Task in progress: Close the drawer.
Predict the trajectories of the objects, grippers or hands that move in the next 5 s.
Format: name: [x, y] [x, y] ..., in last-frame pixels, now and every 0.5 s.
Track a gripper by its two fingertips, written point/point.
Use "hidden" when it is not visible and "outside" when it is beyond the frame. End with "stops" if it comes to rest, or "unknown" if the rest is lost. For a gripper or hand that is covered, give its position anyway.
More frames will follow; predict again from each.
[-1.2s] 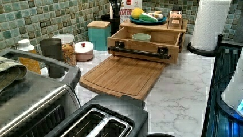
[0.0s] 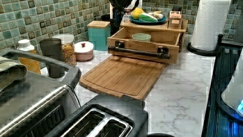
wooden drawer with black handle: [145, 45] [145, 45] [145, 45] [145, 45] [145, 45] [145, 44] [146, 44] [147, 42] [149, 39] [152, 36] [152, 36]
black robot gripper: [115, 33]/[116, 31] [119, 41]/[120, 39] [123, 49]/[124, 47] [134, 61]/[134, 59] [136, 64]/[137, 62] [139, 63]/[140, 61] [140, 61]/[141, 59] [141, 57]/[142, 55] [145, 51]/[146, 49] [149, 46]/[149, 44] [149, 45]/[150, 43]

